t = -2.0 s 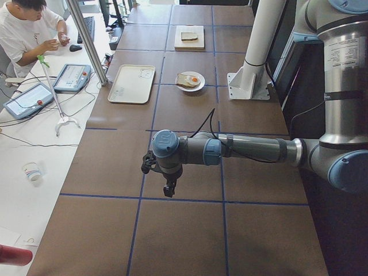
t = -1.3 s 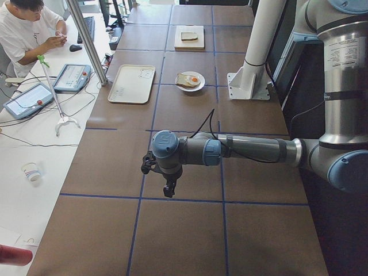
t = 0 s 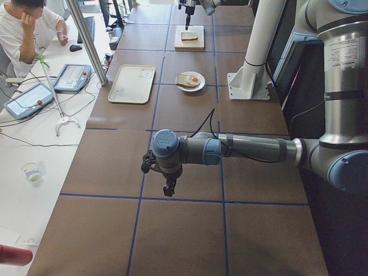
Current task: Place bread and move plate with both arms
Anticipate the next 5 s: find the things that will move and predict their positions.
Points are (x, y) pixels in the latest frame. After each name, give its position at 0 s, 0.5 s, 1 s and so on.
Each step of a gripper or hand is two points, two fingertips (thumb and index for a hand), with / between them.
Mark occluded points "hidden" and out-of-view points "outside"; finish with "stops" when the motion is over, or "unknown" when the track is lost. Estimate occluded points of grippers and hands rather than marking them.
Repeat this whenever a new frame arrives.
plain bread slice: (189, 36) (189, 36) (190, 37) (190, 37) (188, 37) (186, 37) (186, 45) (187, 58) (188, 72) (188, 77) (189, 78)
hand on the left: (24, 14)/(27, 13) (24, 14)/(28, 13) (25, 14)/(28, 12) (25, 14)/(28, 12) (35, 20)/(38, 19) (52, 29)/(56, 31) (60, 33)/(64, 36) stops
robot's right gripper: (187, 31)/(187, 28) (187, 35)/(187, 32) (187, 35)/(186, 34) (186, 35)/(186, 35) (187, 33)/(187, 33) (185, 31)/(185, 31) (180, 34)/(180, 34) (182, 53)/(182, 53) (185, 67)/(185, 67) (187, 71)/(187, 71) (186, 72)/(186, 71)

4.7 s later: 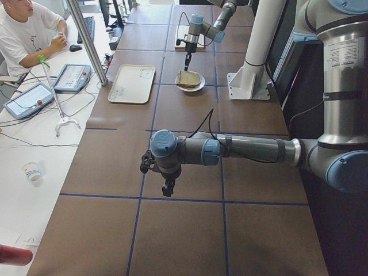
robot's left gripper: (171, 193)/(178, 173) (171, 192)/(177, 173) (164, 187)/(172, 168) (148, 176)/(157, 158) (154, 155)/(162, 139) (171, 127)/(172, 111) (183, 103)/(182, 89) (193, 94)/(191, 81) (193, 95)/(192, 84) (193, 95)/(192, 85) (192, 89)/(192, 88)
robot's right gripper: (187, 72)/(187, 71) (184, 69)/(185, 67) (174, 49)/(175, 43) (176, 21)/(174, 16) (188, 8)/(185, 3) stops

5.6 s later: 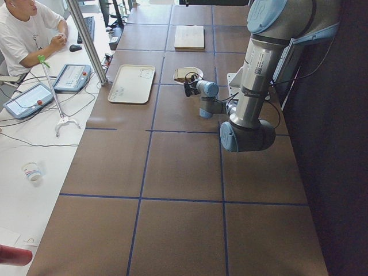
plain bread slice: (187, 74) (165, 67) (142, 69) (135, 73) (133, 77) stops
white plate with egg toast: (189, 76) (168, 68) (145, 71) (137, 75) (135, 80) stops
hand on the left: (62, 34)/(66, 37) (62, 34)/(66, 37) (37, 16)/(41, 17) (25, 10)/(29, 9) (20, 8)/(24, 7) (17, 8)/(22, 7) (17, 9)/(22, 7) (22, 9)/(27, 8) (27, 10)/(31, 8) stops
robot's left gripper: (190, 84)/(190, 83) (173, 77)/(173, 77) (148, 78)/(147, 77) (140, 84)/(139, 83) (140, 87)/(137, 81) (142, 95)/(138, 82) (141, 109)/(141, 95) (137, 145)/(145, 132) (141, 180)/(150, 163) (163, 202)/(169, 181) (172, 208)/(177, 187)
robot's right gripper: (188, 7)/(186, 2) (188, 7)/(186, 2) (188, 7)/(186, 2) (188, 7)/(186, 2) (188, 7)/(186, 2) (188, 7)/(186, 2) (188, 7)/(186, 2) (190, 5)/(189, 0) (193, 2)/outside stops

